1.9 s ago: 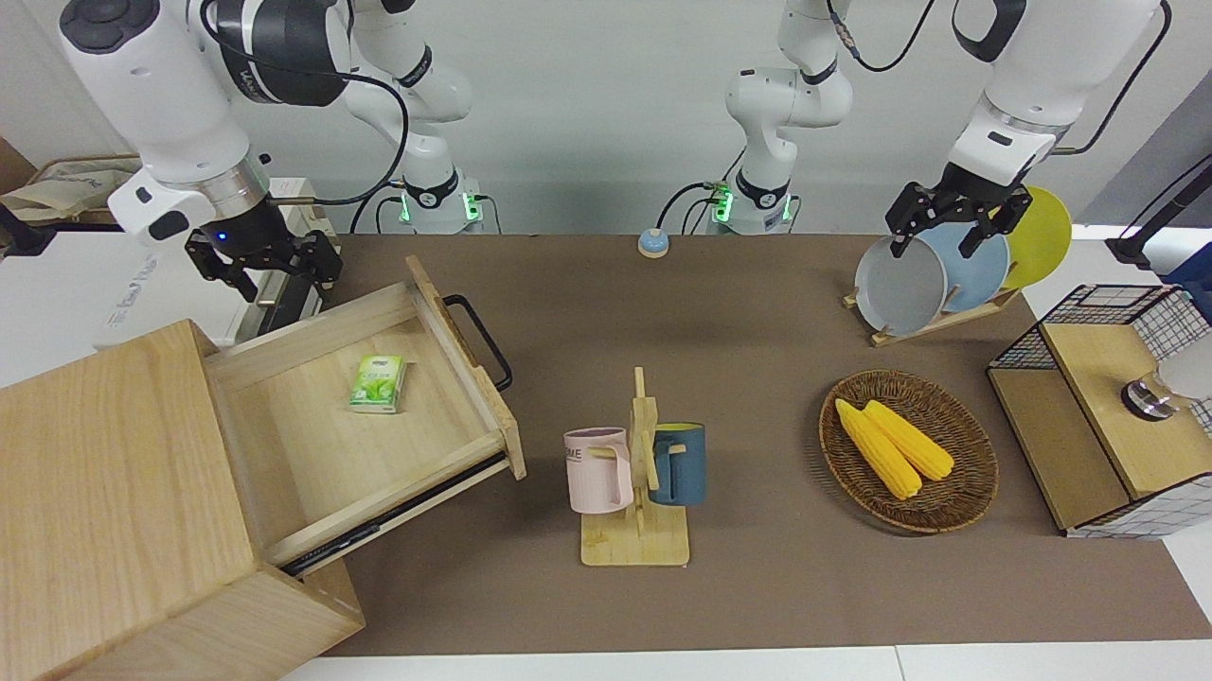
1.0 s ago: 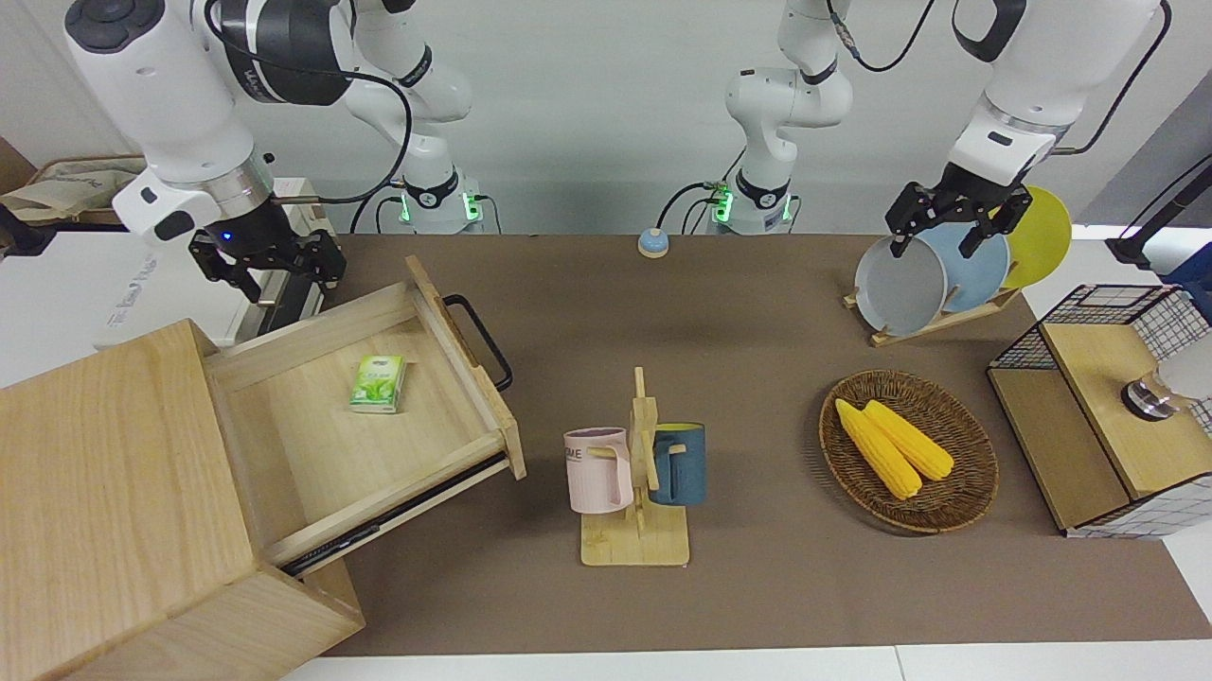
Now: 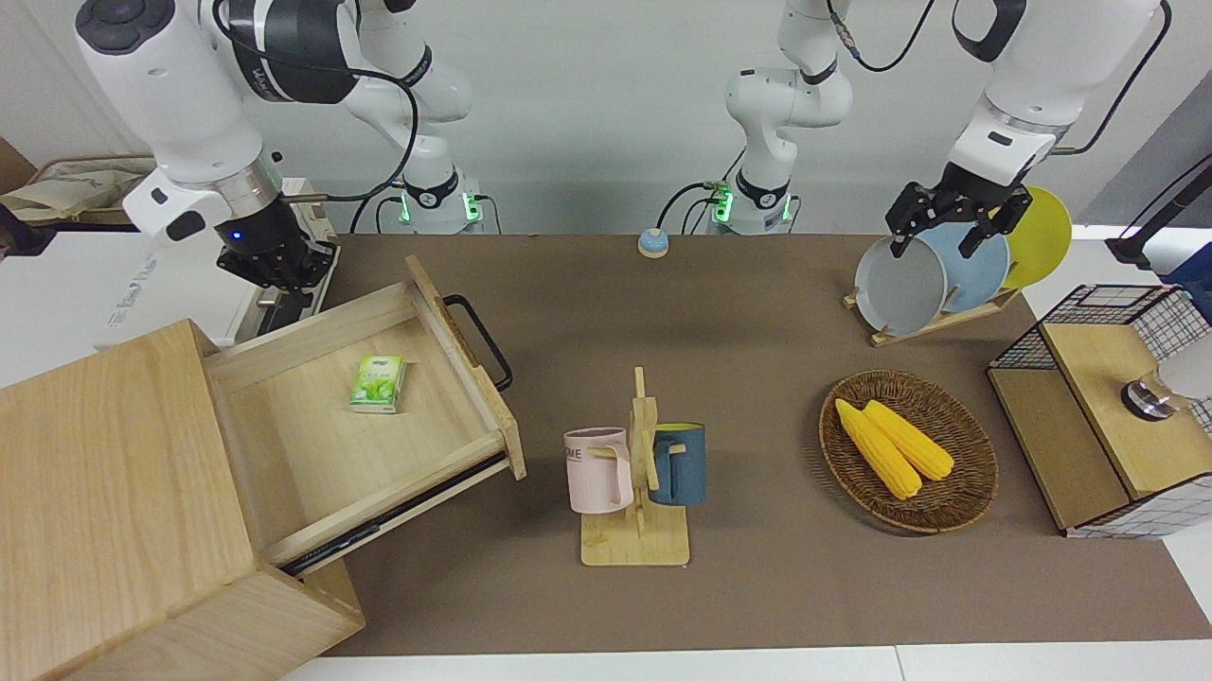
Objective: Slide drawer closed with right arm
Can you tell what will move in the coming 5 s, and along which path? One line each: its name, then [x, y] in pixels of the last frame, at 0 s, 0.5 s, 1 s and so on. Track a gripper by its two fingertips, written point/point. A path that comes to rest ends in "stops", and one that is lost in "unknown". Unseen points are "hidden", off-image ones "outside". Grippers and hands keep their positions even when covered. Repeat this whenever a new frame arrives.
wooden drawer with black handle: [360, 414] [360, 414] [360, 414] [360, 414] [360, 414] [360, 414] [360, 414] [357, 416] [353, 418] [349, 420] [305, 439]
small green box: [377, 382] [377, 382] [377, 382] [377, 382] [377, 382] [377, 382] [377, 382] [374, 384] [369, 387] [364, 389] [320, 407]
robot's right gripper: [306, 301]/[307, 301] [313, 295]/[314, 295] [373, 276]/[374, 276] [430, 263]/[431, 263] [462, 273]/[463, 273] [477, 301]/[478, 301] [498, 308]/[498, 309] [506, 342]/[506, 342] [510, 356]/[510, 356] [507, 374]/[507, 375] [465, 393]/[465, 393]

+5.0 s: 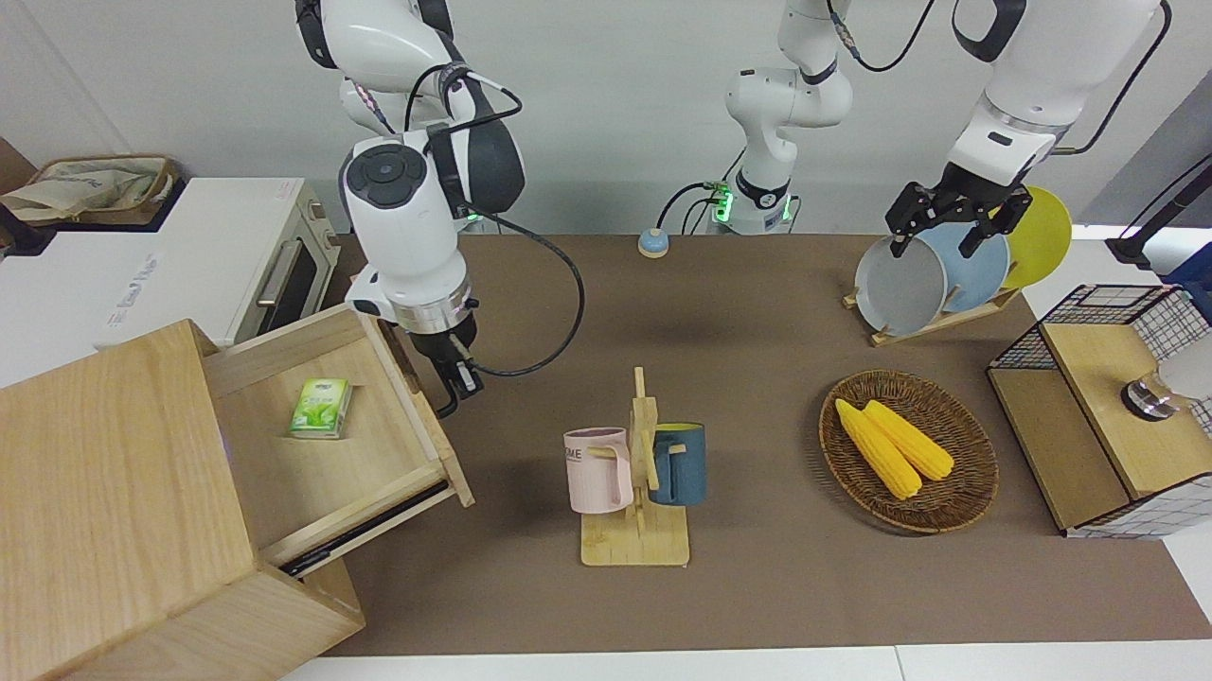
wooden drawer with black handle: [305, 439] [248, 464] [207, 483] [167, 501] [146, 513] stops
small green box: [320, 407] [263, 433] hidden hidden hidden hidden hidden hidden hidden hidden hidden
robot's right gripper: [465, 393]/[465, 393] [414, 420]/[414, 420] [372, 430]/[372, 430] [332, 433]/[333, 433] [313, 433]/[313, 433] [312, 432]/[312, 433] [312, 432]/[312, 432] [358, 427]/[358, 427] [411, 382]/[412, 382] [390, 321]/[390, 321] [342, 286]/[343, 286]

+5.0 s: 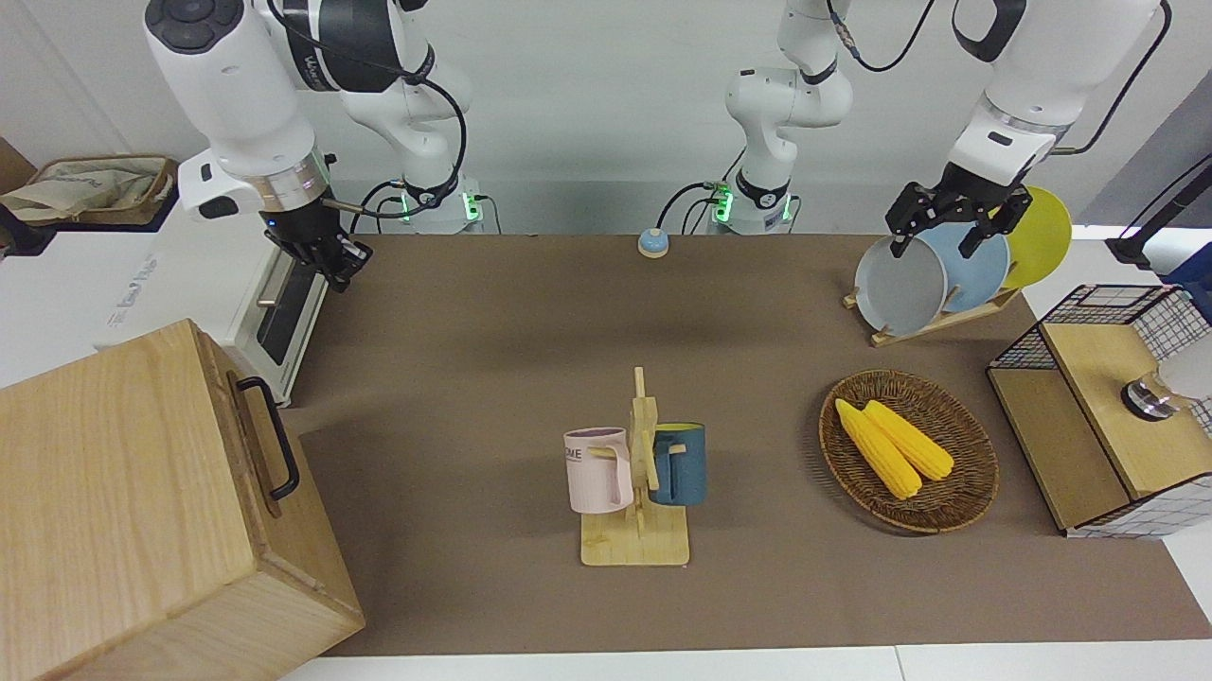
robot's right gripper: [342, 286]/[343, 286] [306, 272]/[307, 272] [275, 270]/[281, 271] [260, 267]/[320, 272] [251, 262]/[319, 268] [248, 255]/[316, 261] [247, 252]/[313, 257] [252, 247]/[318, 251] [259, 244]/[327, 247] [272, 253]/[340, 255] [272, 254]/[340, 256]

